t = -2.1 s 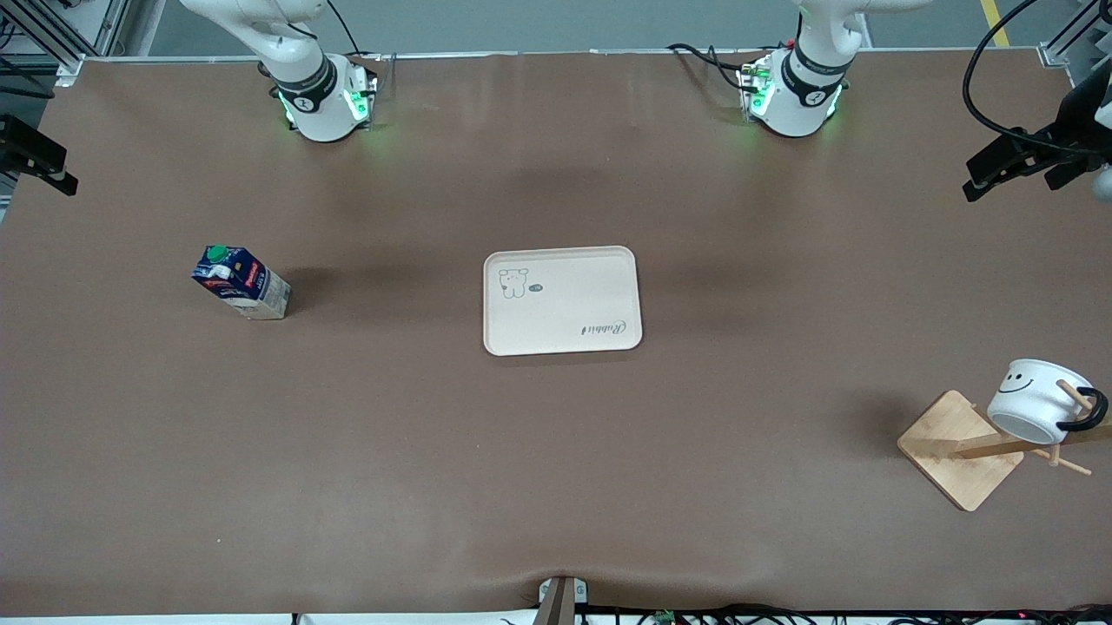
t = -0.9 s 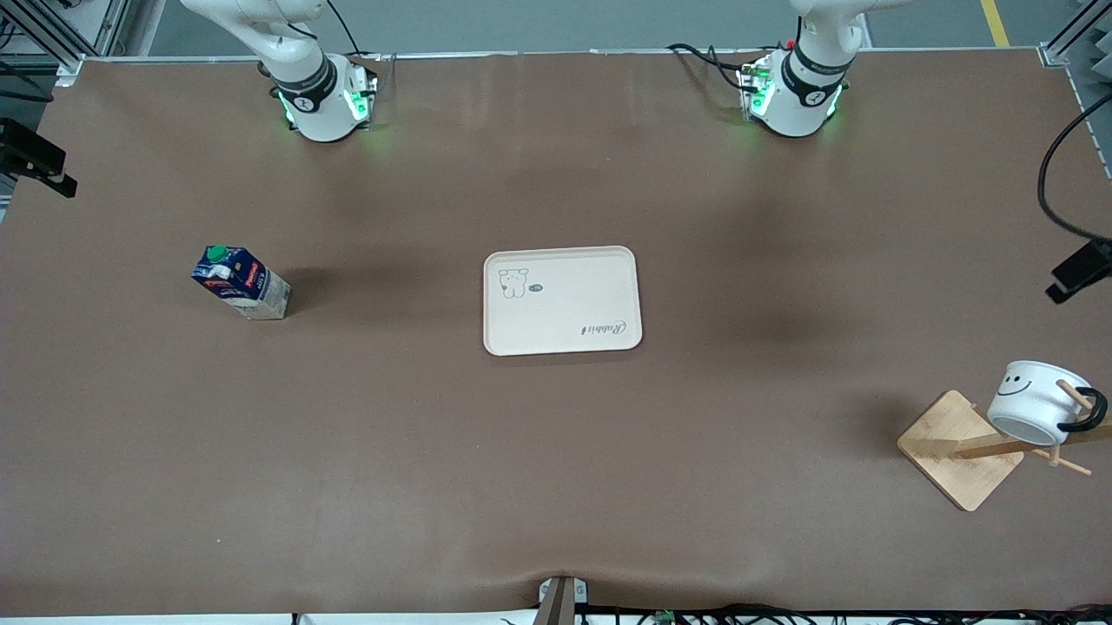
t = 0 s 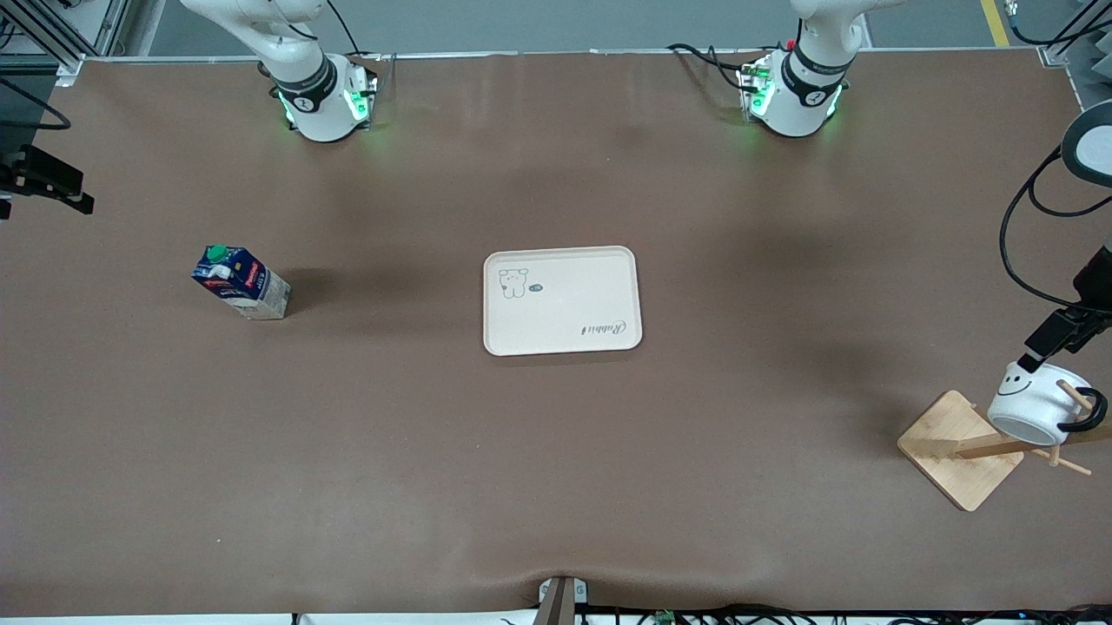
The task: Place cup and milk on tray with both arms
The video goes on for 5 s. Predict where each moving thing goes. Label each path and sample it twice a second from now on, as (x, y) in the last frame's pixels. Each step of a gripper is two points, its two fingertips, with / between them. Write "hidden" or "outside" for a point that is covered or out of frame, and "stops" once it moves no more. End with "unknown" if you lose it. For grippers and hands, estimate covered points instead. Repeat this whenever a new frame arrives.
white smiley mug: (1042, 401) (1043, 403) (1044, 401) (1041, 389) (1030, 367) (1010, 329) (951, 306) (833, 304) (724, 298) (632, 294) (608, 299)
robot's left gripper: (1034, 361)/(1074, 341) (1023, 382)/(1057, 368) (1020, 390)/(1035, 385) (1025, 392)/(1027, 391) (1008, 371)/(1010, 370) (974, 324)/(976, 324) (923, 300)/(926, 299) (794, 297)/(796, 297) (683, 291)/(685, 290) (610, 289)/(613, 289) (582, 288)/(583, 287)
robot's right gripper: (10, 211)/(88, 207) (24, 223)/(99, 218) (36, 234)/(108, 229) (45, 249)/(115, 245) (59, 257)/(126, 253) (82, 269)/(145, 265) (98, 279)/(156, 276) (118, 277)/(171, 282) (118, 274)/(171, 285) (156, 272)/(207, 282) (187, 274)/(234, 283)

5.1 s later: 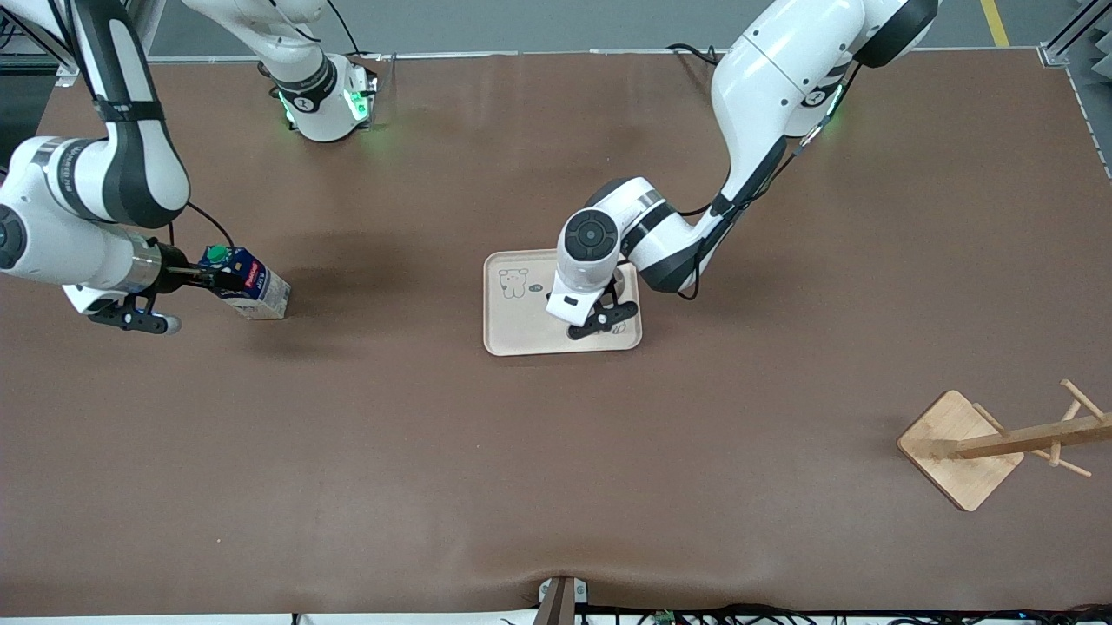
blue and white milk carton: (242, 283) (238, 270) (235, 257) (277, 247) (362, 243) (453, 254) (515, 268) (516, 275) stops
robot's left gripper: (582, 289)/(584, 288) (586, 295)/(588, 294) (583, 310)/(603, 301) (625, 353)/(672, 331) (765, 365)/(822, 342) (862, 349)/(929, 327) (913, 316)/(983, 297) (916, 270)/(988, 252) (894, 238)/(966, 223) (923, 214)/(998, 204) (924, 202)/(999, 197)
robot's right gripper: (192, 276)/(238, 284) (206, 270)/(238, 275) (185, 252)/(213, 255) (232, 242)/(260, 241) (322, 237)/(349, 239) (455, 255)/(479, 259) (499, 266)/(522, 270) (493, 271)/(529, 277) (451, 275)/(506, 286) (329, 261)/(387, 284) (197, 264)/(264, 277)

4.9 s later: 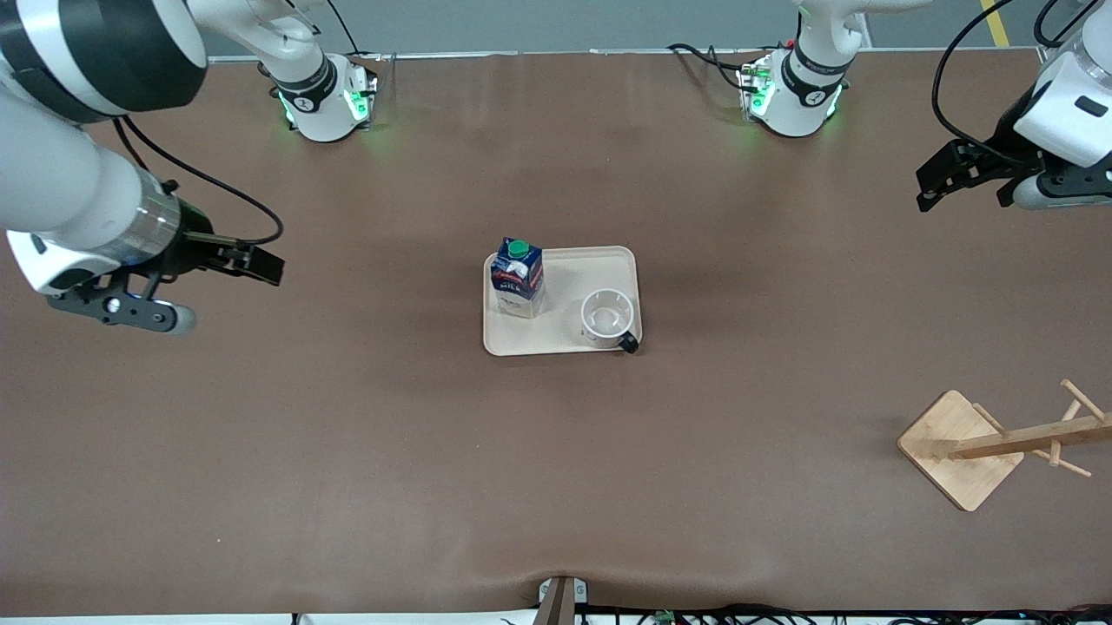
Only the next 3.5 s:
robot's left gripper: (925, 203)/(1001, 197) (928, 200)/(1005, 200) (933, 199)/(1010, 198) (944, 200)/(1021, 198) stops
robot's right gripper: (211, 263)/(278, 278) (105, 261)/(173, 260) (38, 232)/(108, 225) outside/(58, 207) outside/(63, 208) outside/(60, 208) outside/(62, 208) (5, 217)/(80, 208)

